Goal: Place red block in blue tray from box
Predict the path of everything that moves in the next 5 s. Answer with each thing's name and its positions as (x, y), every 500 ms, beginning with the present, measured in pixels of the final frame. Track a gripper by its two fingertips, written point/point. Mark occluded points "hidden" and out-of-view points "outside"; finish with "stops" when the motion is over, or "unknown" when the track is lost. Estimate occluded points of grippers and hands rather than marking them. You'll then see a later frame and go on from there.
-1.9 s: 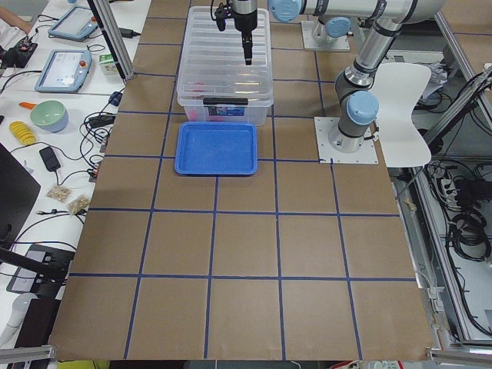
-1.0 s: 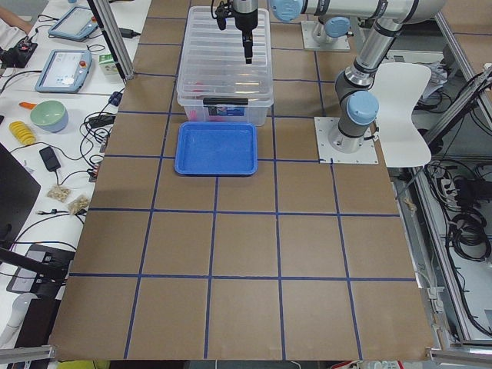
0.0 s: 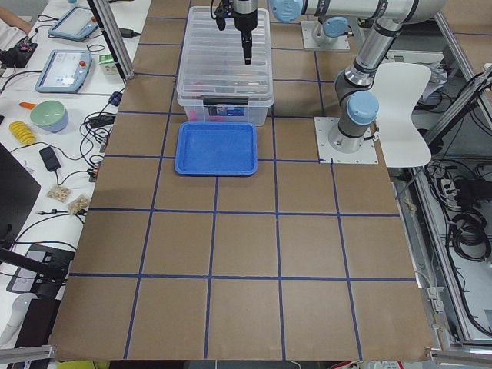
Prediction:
clear ribbed plastic lid: (227, 52) (227, 52) (227, 50) (227, 42) (228, 35) (228, 31) (228, 28) (228, 26) (228, 23) stops
robot's left gripper: (248, 65)/(247, 49) (248, 65)/(247, 49) (248, 65)/(247, 49) (248, 65)/(247, 49) (248, 65)/(247, 49) (247, 65)/(247, 49) (244, 65)/(244, 49) (238, 67)/(237, 51) (232, 77)/(232, 61) (230, 83)/(231, 70) (230, 89)/(231, 77)
robot's right gripper: (227, 11)/(228, 0) (224, 15)/(225, 5) (224, 13)/(225, 2) (225, 8)/outside (225, 2)/outside outside outside outside outside stops

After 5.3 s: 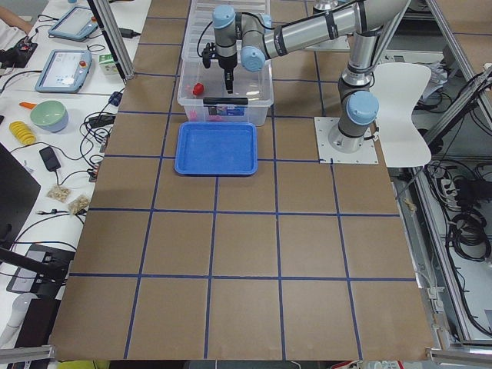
red block: hidden hidden hidden hidden hidden hidden hidden hidden (213, 77) (210, 106) (209, 131)
robot's left gripper: (231, 95)/(232, 83) (232, 100)/(232, 89) (231, 103)/(231, 92) (233, 107)/(232, 95) (233, 110)/(232, 99) (232, 108)/(231, 102) (225, 101)/(225, 95) (222, 85)/(222, 79) (218, 86)/(216, 80) (214, 114)/(214, 107) (213, 137)/(213, 130)

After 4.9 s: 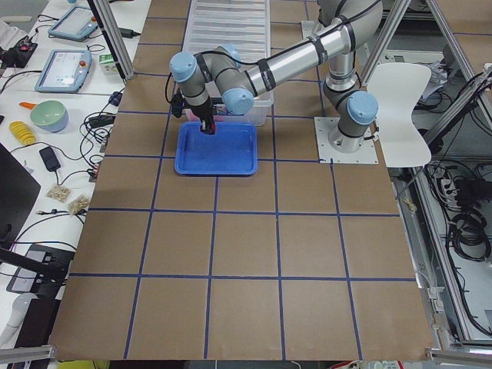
red block: (208, 128) (212, 139) (215, 143) (217, 147) stops
clear ribbed plastic lid: (228, 21) (228, 21) (228, 21) (228, 21) (228, 21) (228, 21) (228, 22) (228, 27) (227, 38) (227, 47) (227, 51)
robot's left gripper: (213, 131)/(213, 124) (216, 146)/(217, 139) (220, 151)/(220, 144) (221, 152)/(221, 145) (217, 155)/(218, 138) (212, 136)/(213, 118) (215, 87)/(216, 70) (226, 63)/(227, 47) (235, 57)/(238, 42) stops
robot's right gripper: outside outside outside outside outside outside outside outside outside (230, 6)/outside (229, 9)/outside

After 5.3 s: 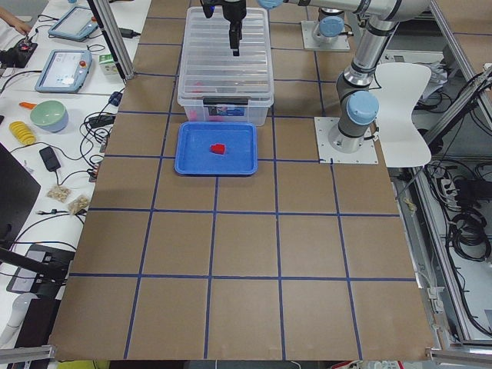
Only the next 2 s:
robot's right gripper: (229, 9)/outside outside outside outside outside

